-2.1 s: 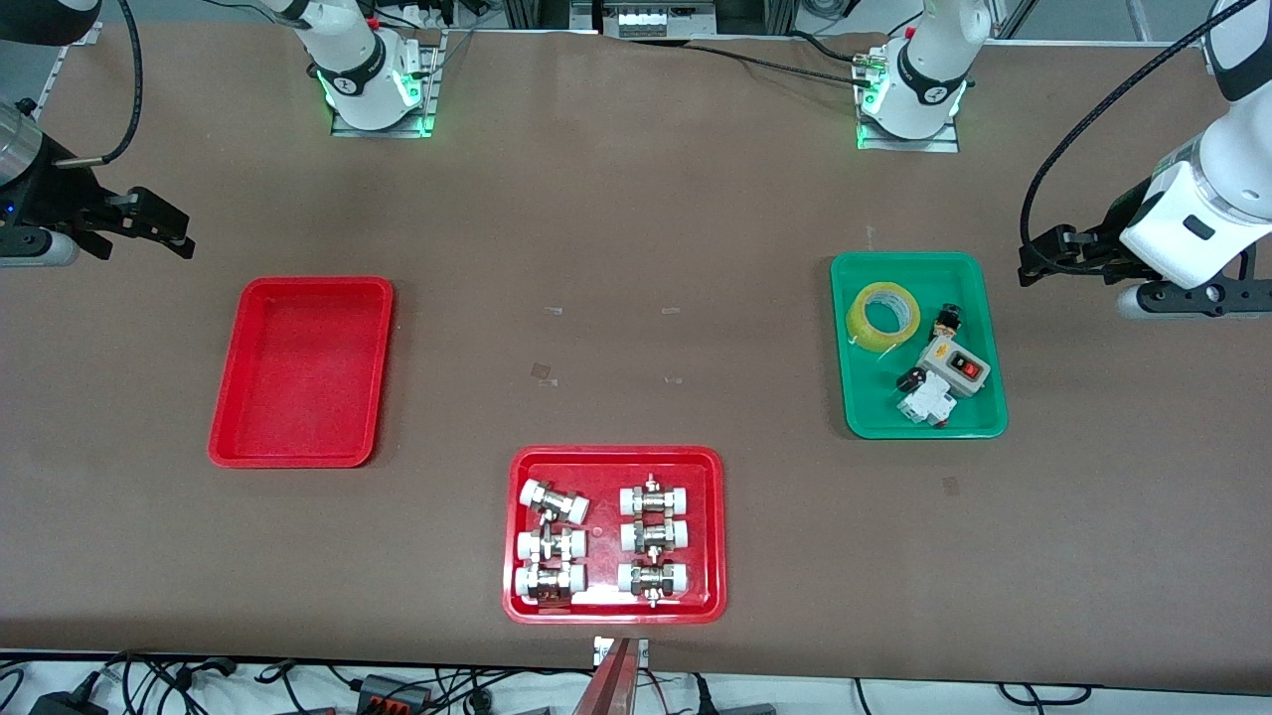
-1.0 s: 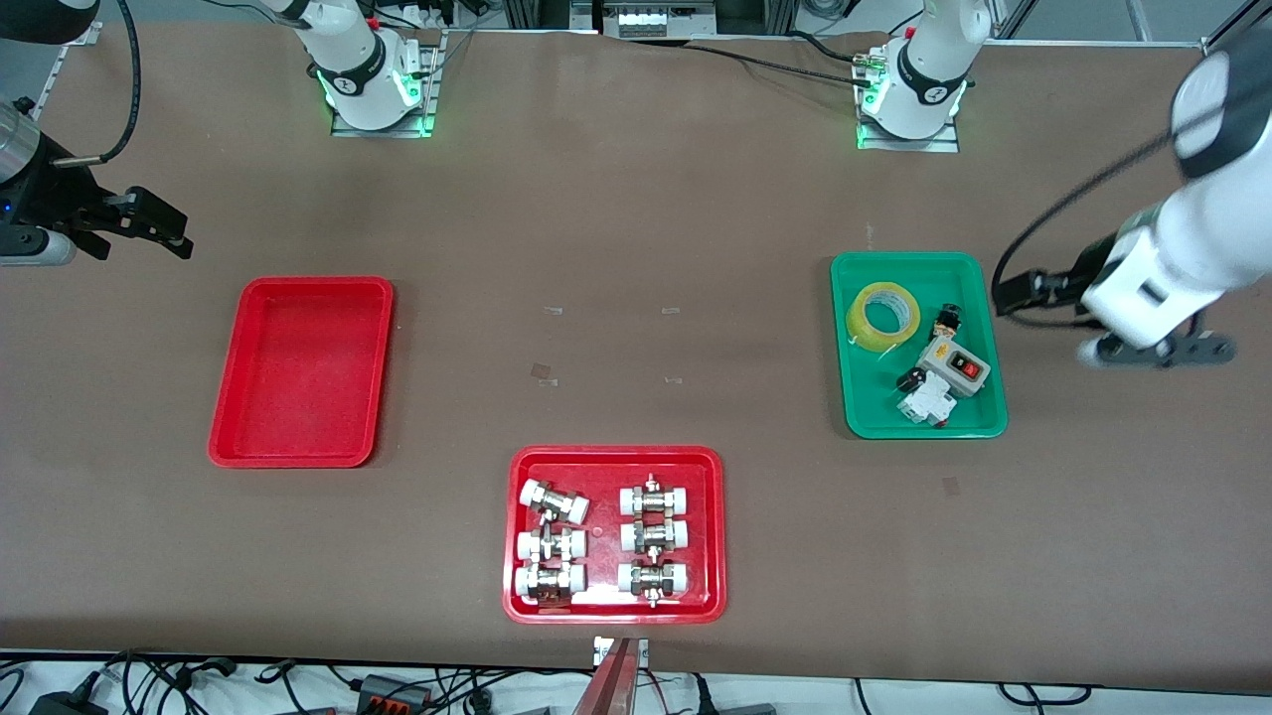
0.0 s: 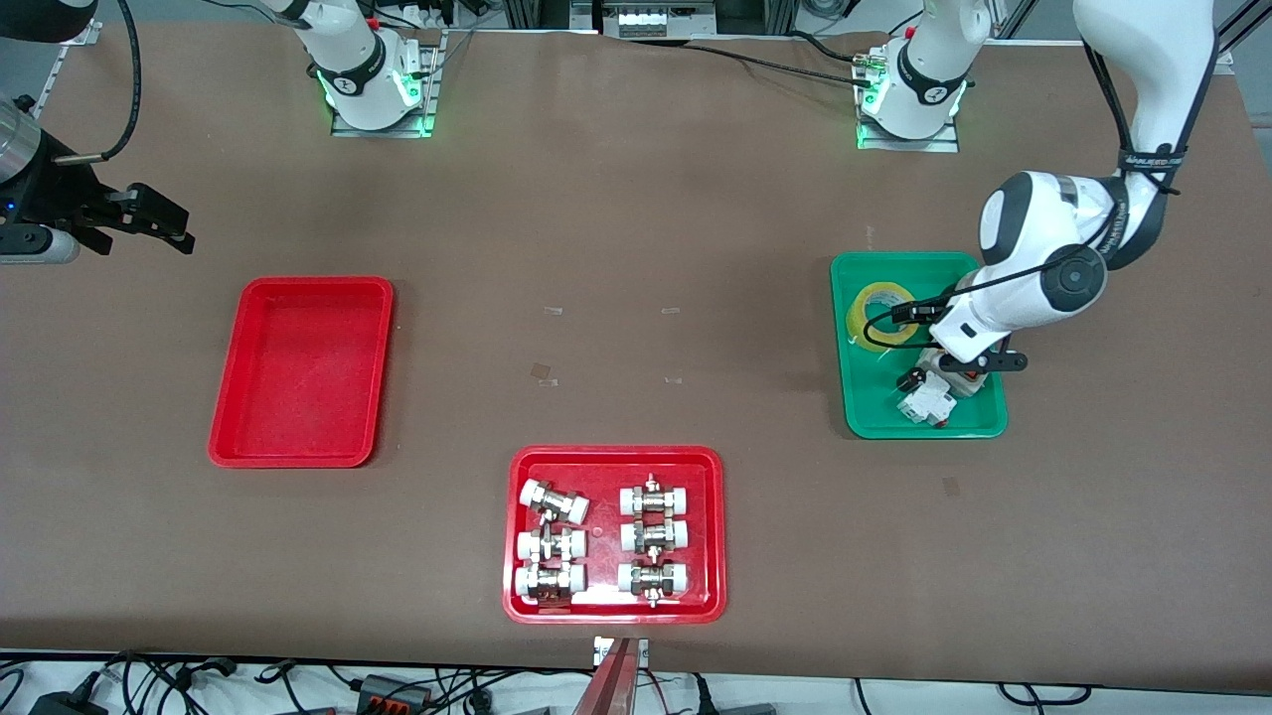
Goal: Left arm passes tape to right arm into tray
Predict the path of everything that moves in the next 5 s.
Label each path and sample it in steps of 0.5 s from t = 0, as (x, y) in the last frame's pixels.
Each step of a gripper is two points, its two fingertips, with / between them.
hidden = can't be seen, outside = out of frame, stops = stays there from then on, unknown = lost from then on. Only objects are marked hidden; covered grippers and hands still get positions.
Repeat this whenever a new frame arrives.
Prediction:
yellow tape roll: (882, 316) (882, 316) (883, 315) (886, 311) (884, 306) (785, 308) (685, 310) (598, 316) (553, 316) (532, 317) (524, 319)
robot's left gripper: (898, 319)/(950, 318) (890, 310)/(939, 309) (893, 309)/(922, 308) (900, 310)/(911, 309) (913, 302)/(926, 301) (855, 298)/(869, 299) (716, 300)/(729, 302) (618, 316)/(630, 317) (580, 308)/(592, 308) (551, 309)/(563, 309) (548, 312)/(559, 311)
robot's right gripper: (110, 247)/(186, 247) (111, 246)/(187, 246) (108, 246)/(185, 246) (108, 248)/(183, 248) (112, 249)/(188, 248) (154, 256)/(227, 252) (275, 271)/(331, 259) (393, 281)/(435, 261) (452, 298)/(489, 276) (474, 312)/(507, 289) (477, 322)/(508, 294)

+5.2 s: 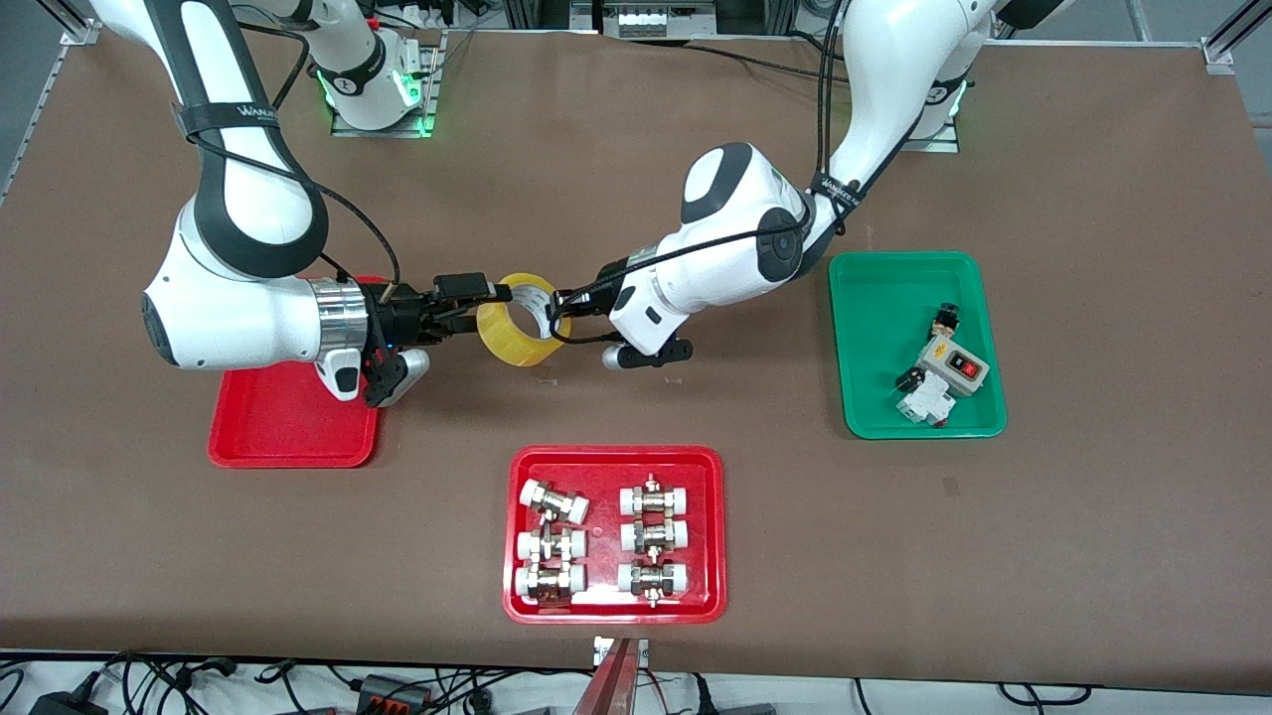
yellow tape roll: (521, 320) (522, 321) (522, 321) (520, 325) (513, 332) (420, 368) (332, 362) (305, 357) (302, 356) (309, 359) (298, 368)
robot's left gripper: (546, 313)/(558, 312) (546, 313)/(558, 312) (546, 314)/(557, 313) (536, 326)/(577, 322) (626, 379)/(674, 366) (787, 365)/(831, 347) (887, 305)/(952, 302) (1018, 297)/(1090, 294) (1047, 302)/(1120, 292) (1050, 278)/(1123, 267) (1045, 279)/(1118, 268)
robot's right gripper: (477, 323)/(508, 295) (483, 322)/(508, 299) (491, 318)/(508, 302) (491, 320)/(508, 304) (482, 328)/(500, 314) (391, 365)/(403, 358) (296, 351)/(301, 347) (283, 348)/(286, 342) (277, 348)/(280, 342) (285, 351)/(288, 346) (273, 362)/(282, 351)

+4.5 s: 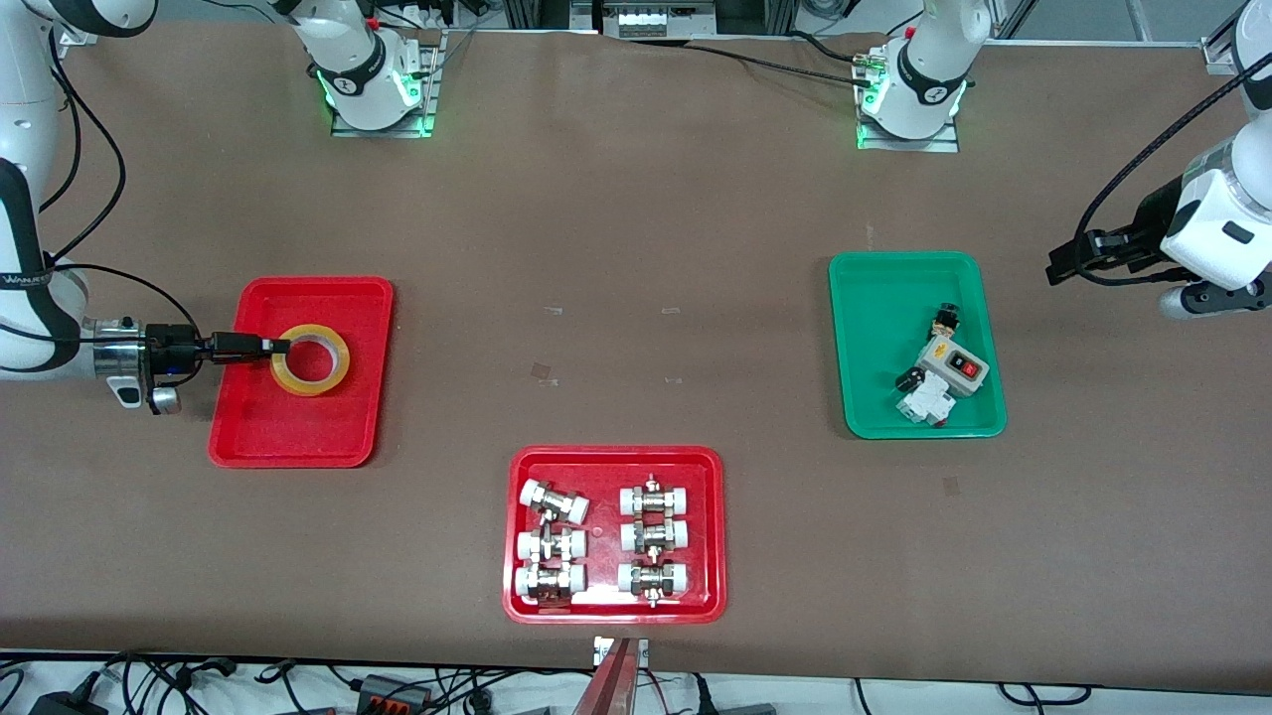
robot's left gripper: (1051, 278)/(1124, 267) (1045, 279)/(1118, 268) (1044, 279)/(1118, 268) (1031, 275)/(1105, 266) (1006, 268)/(1082, 264) stops
robot's right gripper: (285, 351)/(289, 346) (272, 364)/(283, 352) (280, 372)/(299, 356) (243, 377)/(275, 354) (205, 392)/(255, 373) (199, 357)/(262, 357) (97, 341)/(174, 344) (70, 357)/(149, 360) (71, 308)/(151, 309) (92, 269)/(169, 270) (92, 265)/(169, 266)

